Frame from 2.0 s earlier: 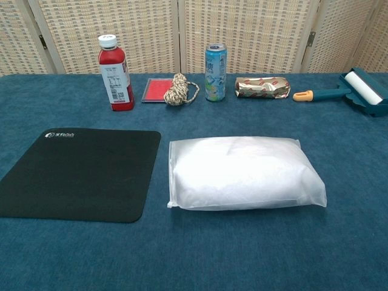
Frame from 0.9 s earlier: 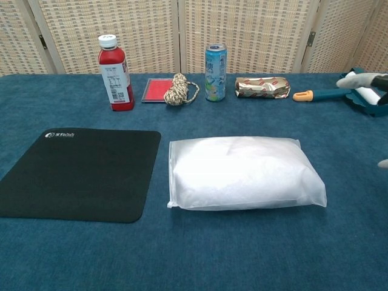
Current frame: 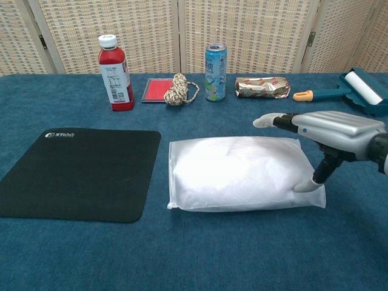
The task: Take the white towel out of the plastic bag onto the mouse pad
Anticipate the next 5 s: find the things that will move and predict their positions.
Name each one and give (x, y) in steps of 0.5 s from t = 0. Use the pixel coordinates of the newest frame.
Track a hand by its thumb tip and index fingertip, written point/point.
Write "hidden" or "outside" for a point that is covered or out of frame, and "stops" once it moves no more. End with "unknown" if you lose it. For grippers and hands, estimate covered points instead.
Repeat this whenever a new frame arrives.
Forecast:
white towel: (241, 173) (238, 172) (236, 172) (237, 153) (243, 112) (241, 87) (223, 80) (204, 67) (196, 62) (189, 61) (185, 63)
translucent plastic bag: (243, 174) (241, 173) (239, 173) (240, 154) (247, 115) (245, 90) (227, 83) (208, 71) (200, 65) (193, 64) (189, 66)
left robot hand: outside outside outside outside (6, 72)/(0, 21) (40, 84)/(49, 36) (81, 85)/(95, 41) (103, 79)/(121, 31) (115, 81)/(128, 24) (122, 78)/(133, 19) (128, 74)/(135, 18)
right robot hand: (294, 189)/(253, 124) (283, 184)/(245, 126) (276, 189)/(237, 135) (274, 167)/(247, 122) (281, 133)/(262, 84) (282, 114)/(266, 59) (268, 107)/(249, 52) (253, 95)/(234, 38) (246, 89)/(228, 29) (238, 89)/(220, 29) (234, 92)/(217, 32)

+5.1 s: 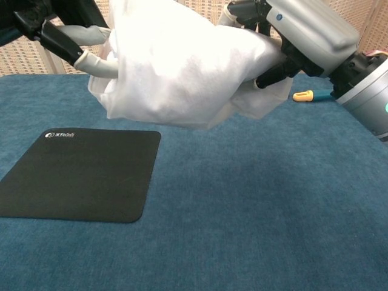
white towel: (185, 63) (186, 64) (186, 66) (187, 67) (186, 66) (181, 68) (173, 82) (164, 103) (137, 158) (138, 162) (138, 162)
translucent plastic bag: (189, 66) (190, 67) (191, 70) (193, 71) (195, 72) (204, 77) (214, 94) (223, 117) (203, 164) stops
left robot hand: (129, 73)/(136, 18) (131, 55)/(136, 18) (130, 57)/(133, 25) (127, 55)/(127, 27) (119, 51)/(118, 24) (108, 55)/(105, 30) (94, 62)/(91, 40) (83, 70)/(80, 51) (88, 96)/(89, 76) (91, 109)/(94, 91) (92, 110)/(94, 93)
right robot hand: (234, 93)/(216, 33) (235, 95)/(218, 35) (235, 99)/(218, 40) (238, 101)/(220, 43) (240, 103)/(223, 44) (246, 106)/(231, 48) (254, 118)/(235, 62) (261, 136)/(235, 84) (272, 146)/(240, 82) (276, 146)/(247, 96) (265, 149)/(238, 114)

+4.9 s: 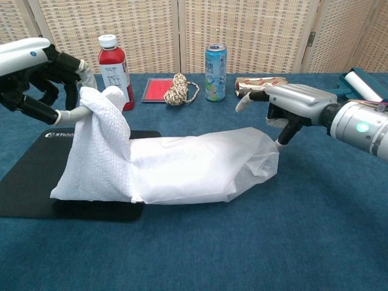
white towel: (138, 162) (139, 159) (129, 153) (120, 150) (127, 163) (130, 168) stops
translucent plastic bag: (203, 167) (201, 161) (255, 147) (292, 133) (298, 143) (318, 147) (334, 151) (323, 159) (321, 162) stops
left robot hand: (92, 110)/(95, 92) (89, 113)/(91, 97) (56, 119)/(56, 101) (42, 105)/(41, 88) (29, 120)/(39, 60) (15, 127)/(32, 48) outside outside outside outside outside
right robot hand: (269, 152)/(236, 111) (252, 141)/(246, 124) (301, 129)/(298, 110) (350, 115)/(344, 97) (367, 121)/(342, 71) (378, 119)/(346, 56) outside (387, 143)/(370, 82) (387, 158)/(366, 98) outside outside

